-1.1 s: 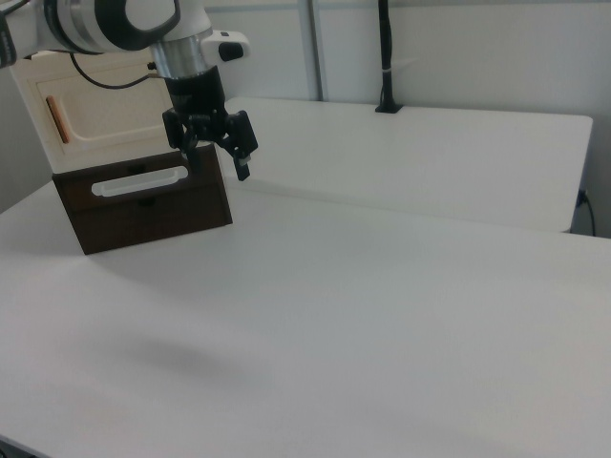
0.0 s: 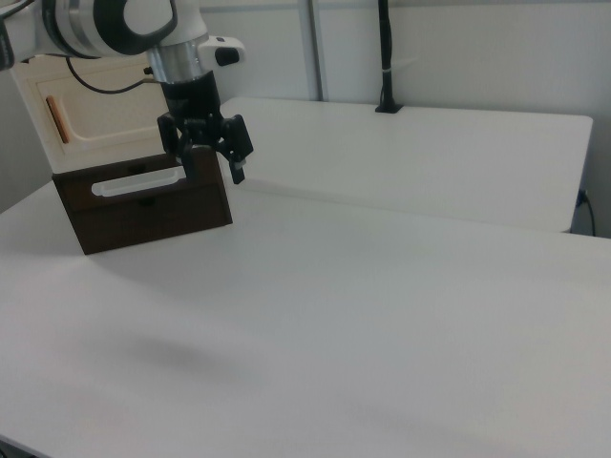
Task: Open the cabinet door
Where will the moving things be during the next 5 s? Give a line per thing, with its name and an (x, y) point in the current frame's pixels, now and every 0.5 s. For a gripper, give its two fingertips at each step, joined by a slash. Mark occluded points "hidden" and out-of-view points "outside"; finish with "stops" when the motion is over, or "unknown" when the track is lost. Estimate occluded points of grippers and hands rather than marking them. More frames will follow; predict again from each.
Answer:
cream cabinet door with orange handle: (116, 106) (116, 106) (116, 106) (116, 106) (116, 106) (116, 106) (116, 106) (116, 106) (116, 107) (119, 112) (123, 116)
gripper: (239, 181)/(196, 177) (175, 154)/(127, 153) (116, 120)/(68, 124) (79, 109)/(33, 117) (65, 108)/(23, 116) (61, 115)/(29, 120) (66, 110)/(38, 114) (57, 111)/(49, 112) (56, 114)/(49, 115) (82, 117)/(50, 120) (66, 83)/(19, 88)

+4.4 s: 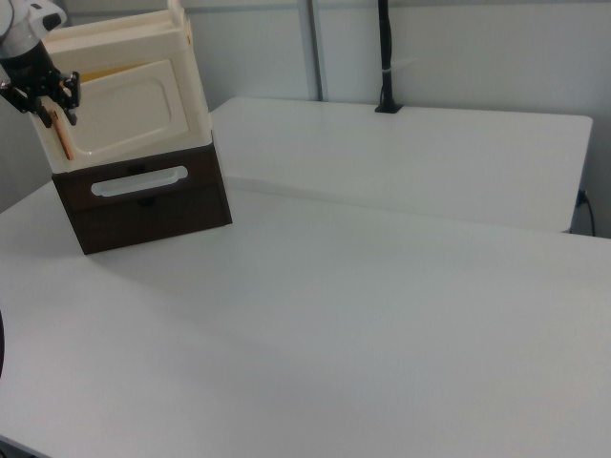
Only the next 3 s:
cream cabinet door with orange handle: (118, 112) (122, 115) (126, 119) (156, 121) (183, 120) (190, 118) (198, 116)
gripper: (74, 122)/(51, 124) (72, 85)/(25, 89) (41, 105)/outside (96, 114)/(50, 117) (152, 133)/(109, 135) (205, 163)/(166, 160) (215, 180)/(176, 176)

